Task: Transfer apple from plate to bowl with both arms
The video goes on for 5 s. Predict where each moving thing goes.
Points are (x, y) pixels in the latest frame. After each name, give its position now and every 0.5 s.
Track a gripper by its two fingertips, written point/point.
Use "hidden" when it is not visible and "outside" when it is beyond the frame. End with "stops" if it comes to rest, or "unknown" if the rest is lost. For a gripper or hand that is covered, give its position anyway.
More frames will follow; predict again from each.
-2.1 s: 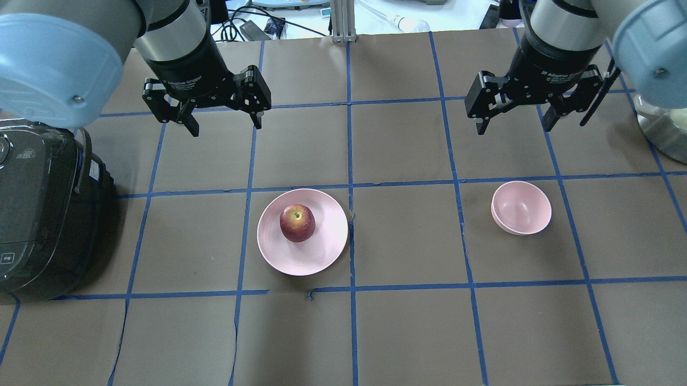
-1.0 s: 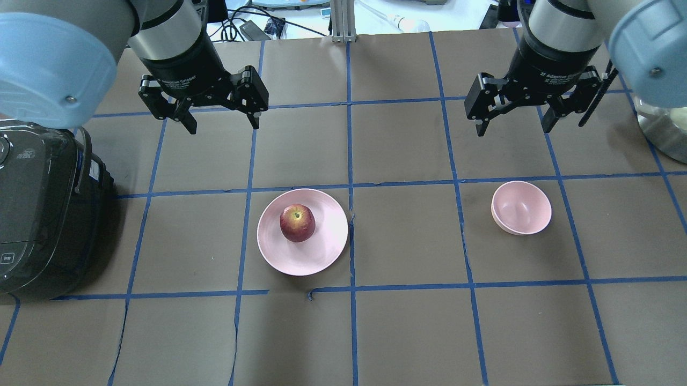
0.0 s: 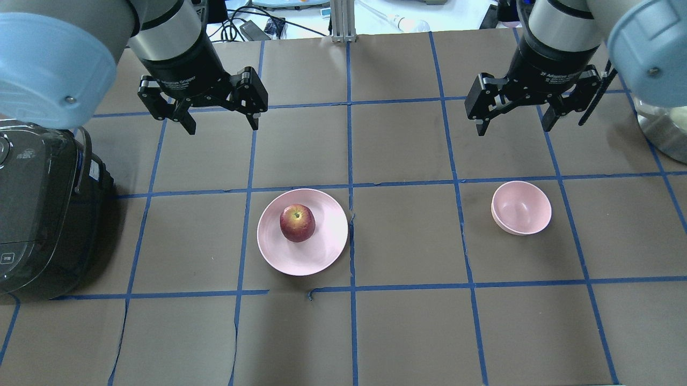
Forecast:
red apple: (297, 223) (297, 223) (297, 223) (297, 223) (298, 223) (298, 223) (299, 218) (302, 189) (305, 163) (312, 152) (319, 150)
small pink bowl: (522, 208) (522, 208) (522, 208) (522, 208) (522, 208) (522, 208) (522, 208) (522, 208) (523, 208) (513, 203) (478, 193)
robot's left gripper: (197, 131)/(254, 126) (198, 132)/(254, 127) (219, 160)/(271, 152) (255, 198)/(298, 189) (280, 225)/(320, 217) (282, 222)/(322, 218) (284, 221)/(316, 219) (285, 192)/(318, 190) (287, 161)/(322, 157) (293, 150)/(330, 145) (300, 149)/(338, 143)
robot's right gripper: (481, 131)/(540, 127) (480, 130)/(539, 128) (480, 128)/(539, 125) (531, 123)/(588, 121) (555, 131)/(606, 132) (542, 163)/(585, 161) (536, 190)/(574, 190) (528, 203)/(562, 203) (540, 209)/(547, 209) (544, 205)/(545, 205) (497, 199)/(498, 199)

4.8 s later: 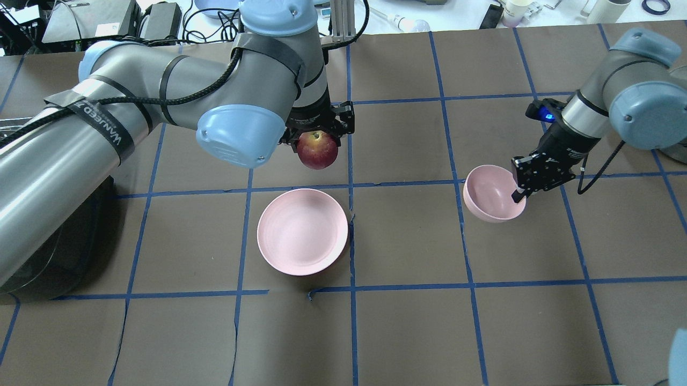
red apple: (318, 149) (321, 152) (322, 155) (324, 157) (335, 161) (359, 168) (405, 184) (417, 201) (416, 198) (411, 205) (413, 205)
small pink bowl: (495, 194) (443, 191) (418, 193) (413, 198) stops
robot's left gripper: (298, 149)/(336, 143) (302, 151)/(340, 145) (303, 155)/(340, 148) (305, 157)/(342, 150) (314, 161)/(351, 151) (352, 174)/(385, 158) (396, 193)/(425, 175) (401, 207)/(430, 190) (396, 207)/(431, 187) (363, 180)/(407, 166) (279, 162)/(335, 154)
robot's right gripper: (517, 199)/(518, 200) (457, 197)/(459, 197) (439, 200)/(440, 201) (435, 208)/(437, 208) (432, 189)/(457, 194) (474, 142)/(517, 150) (519, 113)/(570, 119) (533, 106)/(588, 112) (537, 100)/(594, 106) (522, 100)/(580, 103) (501, 104)/(559, 104)

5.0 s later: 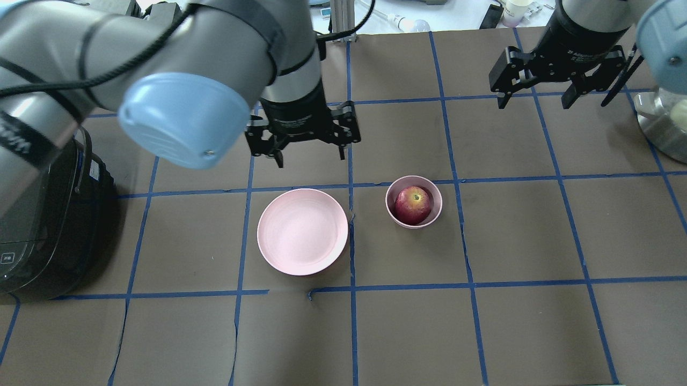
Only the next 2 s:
robot's left gripper: (284, 163)/(340, 155) (190, 126)/(247, 117) (173, 117)/(230, 107) stops

